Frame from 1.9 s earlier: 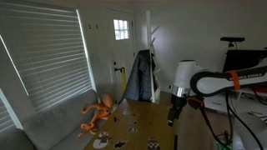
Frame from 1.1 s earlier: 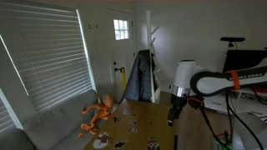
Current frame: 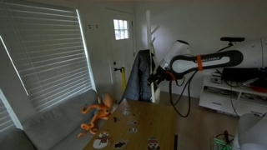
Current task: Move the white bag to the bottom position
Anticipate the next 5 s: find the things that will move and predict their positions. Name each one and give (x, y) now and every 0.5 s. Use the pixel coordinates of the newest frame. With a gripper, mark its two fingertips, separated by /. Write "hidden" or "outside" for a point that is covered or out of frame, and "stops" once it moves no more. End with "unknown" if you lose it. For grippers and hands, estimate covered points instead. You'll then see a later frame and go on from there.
gripper: (157, 84)/(149, 85) (157, 85)/(149, 86) (161, 78)/(152, 79) (160, 71)/(151, 71) (157, 64)/(148, 65) (156, 60)/(148, 61) (151, 60)/(146, 60) (149, 60)/(147, 59) (149, 56)/(149, 56) (152, 48)/(152, 48) (152, 44)/(152, 44)

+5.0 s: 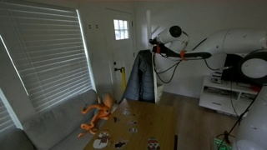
white tote bag: (158, 88) (158, 87) (158, 86) (159, 87) (161, 93) (162, 96) (162, 99) (161, 101) (160, 103) (159, 105) (158, 107)
gripper: (152, 44)/(152, 44) (151, 41)/(151, 41) (152, 37)/(152, 37) (156, 39)/(156, 39) (159, 45)/(159, 45) (160, 48)/(160, 48) (158, 51)/(157, 51) (155, 55)/(155, 55) (154, 59)/(154, 59) (154, 62)/(154, 62) (153, 66)/(152, 66)

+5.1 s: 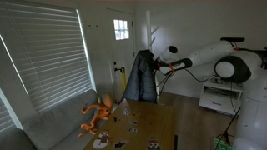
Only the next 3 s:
gripper: (152, 67)/(152, 67) (154, 69)/(152, 68) (156, 67)/(149, 66) (160, 67)/(152, 66) (165, 70)/(156, 70) (169, 76)/(160, 77) (169, 79)/(159, 79)

